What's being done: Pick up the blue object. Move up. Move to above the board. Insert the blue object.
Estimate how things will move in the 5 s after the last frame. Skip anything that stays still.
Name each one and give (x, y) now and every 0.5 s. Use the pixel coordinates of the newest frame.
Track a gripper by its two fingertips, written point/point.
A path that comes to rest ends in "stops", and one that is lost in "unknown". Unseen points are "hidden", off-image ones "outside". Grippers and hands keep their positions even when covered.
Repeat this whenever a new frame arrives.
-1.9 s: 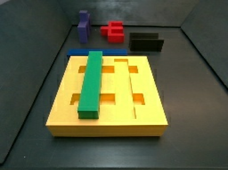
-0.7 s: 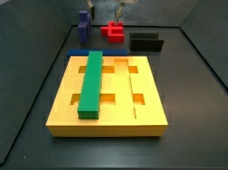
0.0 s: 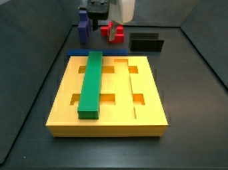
robot gripper: (95, 30)/(111, 40) (98, 32)/(107, 44) (102, 40)/(101, 54) (93, 46)/(94, 60) (98, 51)/(97, 65) (97, 51)/(97, 65) (96, 51)/(96, 63) (95, 52)/(95, 61) (94, 54)/(94, 59) (93, 55)/(93, 60) (92, 53)/(92, 59)

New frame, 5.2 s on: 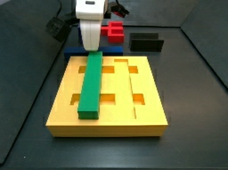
blue rectangular bar: (94, 54) (94, 37) hidden hidden hidden hidden hidden hidden hidden hidden (121, 67)
robot gripper: (92, 53)/(92, 58) (94, 35)/(94, 40) outside outside outside outside outside outside outside outside (110, 61)/(133, 62)

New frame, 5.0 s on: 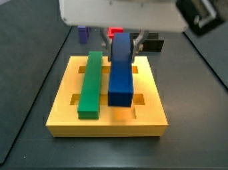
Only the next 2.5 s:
blue rectangular bar: (121, 67) (124, 81) stops
robot gripper: (110, 61)/(133, 62) (114, 76)/(135, 77) (116, 77)/(135, 78) (115, 76)/(134, 77) stops

